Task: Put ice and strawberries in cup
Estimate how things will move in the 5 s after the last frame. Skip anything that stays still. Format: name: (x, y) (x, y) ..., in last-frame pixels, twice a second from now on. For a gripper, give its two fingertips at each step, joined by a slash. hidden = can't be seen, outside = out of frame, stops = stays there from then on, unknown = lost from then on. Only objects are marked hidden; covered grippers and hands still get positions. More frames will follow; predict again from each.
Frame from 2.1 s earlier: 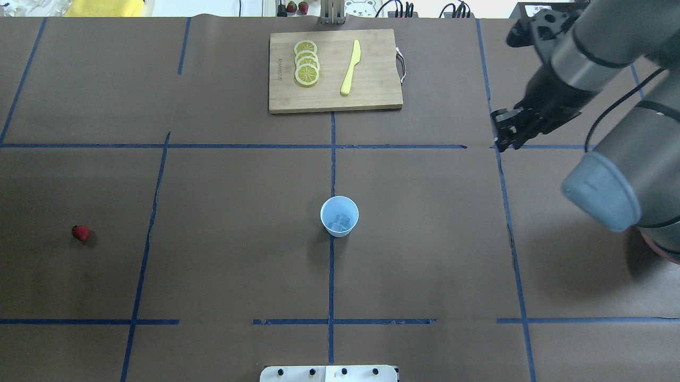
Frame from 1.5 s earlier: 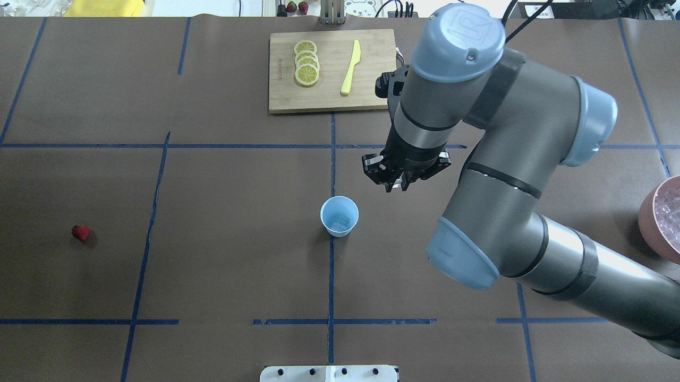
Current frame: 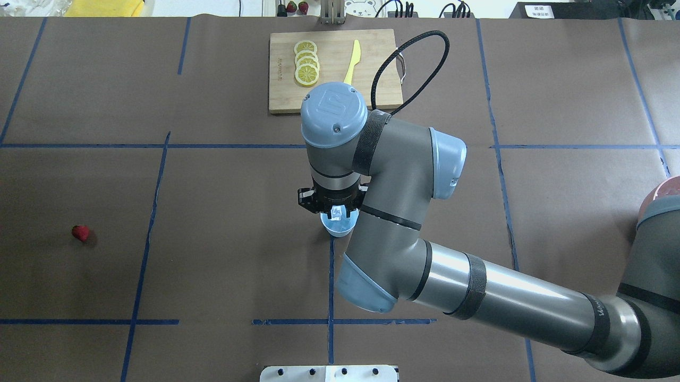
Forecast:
left gripper: outside outside outside (35, 188)/(0, 188) (81, 217)/(36, 221) (93, 227)/(50, 231) (99, 227)/(57, 231) (100, 227)/(59, 231) (97, 229)/(64, 232) (92, 231)/(69, 233) (94, 227)/(78, 229)
right gripper: (327, 216)/(347, 216) (328, 211)/(370, 210) (372, 177)/(425, 176) (450, 142)/(503, 137) (521, 130)/(573, 120) (537, 132)/(590, 121) (537, 132)/(590, 121) (537, 132)/(590, 121) (537, 132)/(590, 121) (537, 132)/(590, 121) (545, 130)/(598, 120)

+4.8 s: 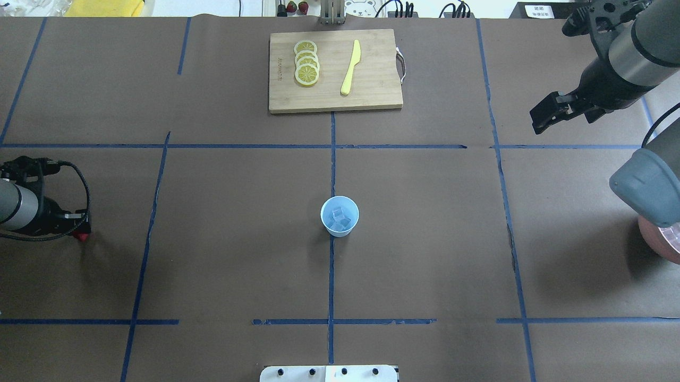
red strawberry: (81, 232) (97, 219) (112, 206) (157, 202) (228, 206) (298, 210) (337, 214) (343, 220) stops
left gripper: (88, 231)/(72, 233) (104, 218)/(88, 220) (121, 204)/(103, 207) (165, 200)/(147, 203) (237, 204)/(218, 206) (308, 209)/(289, 210) (347, 212)/(327, 214) (357, 210)/(321, 217) (341, 202)/(291, 212) (288, 192)/(235, 198) (172, 163)/(120, 155)
right gripper: (537, 132)/(590, 121) (562, 128)/(615, 118) (587, 125)/(639, 115) outside outside outside outside outside outside outside outside

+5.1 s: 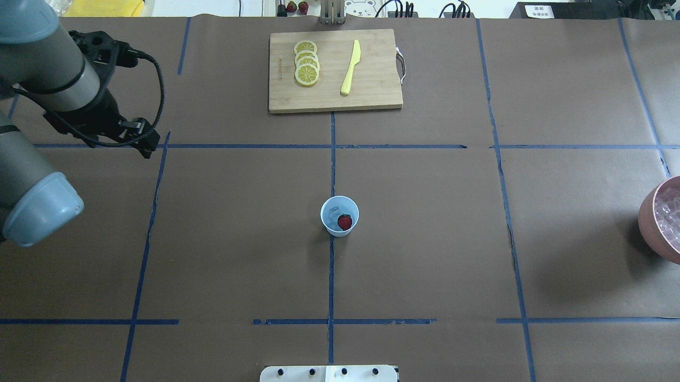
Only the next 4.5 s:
left gripper: (148, 157)/(96, 146) (29, 147)/(9, 145) outside outside outside outside outside outside outside outside

